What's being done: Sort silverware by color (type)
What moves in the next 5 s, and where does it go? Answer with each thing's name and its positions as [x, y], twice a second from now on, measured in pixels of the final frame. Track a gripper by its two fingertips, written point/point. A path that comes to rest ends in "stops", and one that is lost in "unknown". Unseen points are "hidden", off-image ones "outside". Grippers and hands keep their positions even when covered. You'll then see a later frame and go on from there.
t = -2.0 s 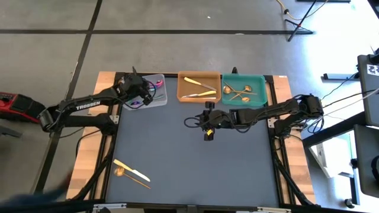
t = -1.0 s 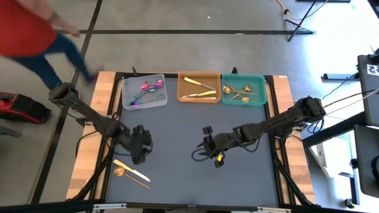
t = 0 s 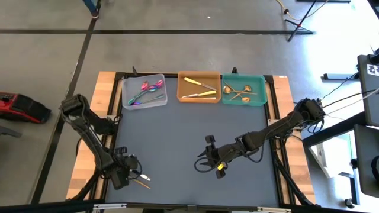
yellow-handled knife: [131, 170] [140, 161] [152, 146] [171, 120] [187, 93] [189, 82] [194, 88] [192, 91] stops
robot's left gripper: [127, 165]/[127, 170] [130, 165]/[130, 167] [152, 146]/[153, 148] [174, 124]/[175, 126] [188, 93]/[189, 95] [189, 81]/[190, 83] [188, 89]/[189, 94] [180, 124]/[180, 129] [148, 158]/[147, 164] [134, 176]/[134, 181] [135, 179]/[135, 184]
robot's right gripper: [200, 163]/[198, 157] [199, 163]/[198, 157] [206, 150]/[205, 144] [212, 131]/[213, 125] [215, 118]/[217, 112] [215, 108]/[217, 103] [213, 111]/[215, 106] [208, 130]/[209, 125] [210, 151]/[209, 145] [210, 158]/[209, 152] [209, 159]/[208, 152]

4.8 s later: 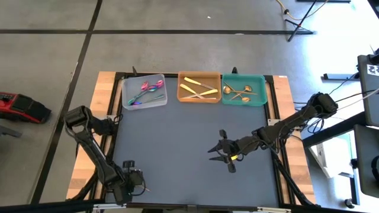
gold spoon: [130, 178] hidden [160, 171] [175, 151] [180, 136] [180, 132] [180, 132] [180, 132] [182, 130] [194, 117] [226, 89]
robot's left gripper: [134, 180]/[134, 186] [137, 180]/[137, 180] [160, 173]/[160, 173] [181, 150]/[180, 151] [182, 133]/[182, 134] [183, 128]/[183, 129] [183, 129]/[183, 130] [183, 129]/[183, 130] [183, 129]/[183, 130] [180, 124]/[180, 129] [178, 124]/[178, 129]
robot's right gripper: [209, 159]/[208, 152] [210, 159]/[208, 153] [206, 151]/[206, 144] [202, 149]/[203, 136] [191, 135]/[192, 124] [179, 132]/[180, 122] [179, 128]/[179, 128] [179, 129]/[179, 128] [179, 129]/[179, 129] [191, 116]/[191, 116] [233, 88]/[233, 88]

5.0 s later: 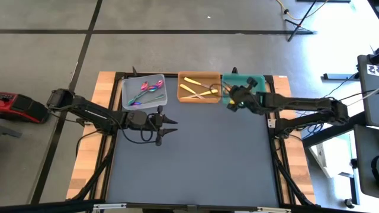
gold spoon: [226, 89] [237, 91] stops
robot's left gripper: [178, 124]/[178, 129] [178, 122]/[178, 127] [178, 122]/[178, 127] [174, 121]/[174, 124] [159, 123]/[159, 124] [154, 120]/[154, 120] [152, 118]/[152, 118] stops
robot's right gripper: [233, 88]/[233, 88] [247, 88]/[247, 87] [245, 88]/[249, 85] [218, 104]/[219, 101] [223, 115]/[223, 114] [232, 118]/[232, 118] [237, 115]/[237, 115] stops

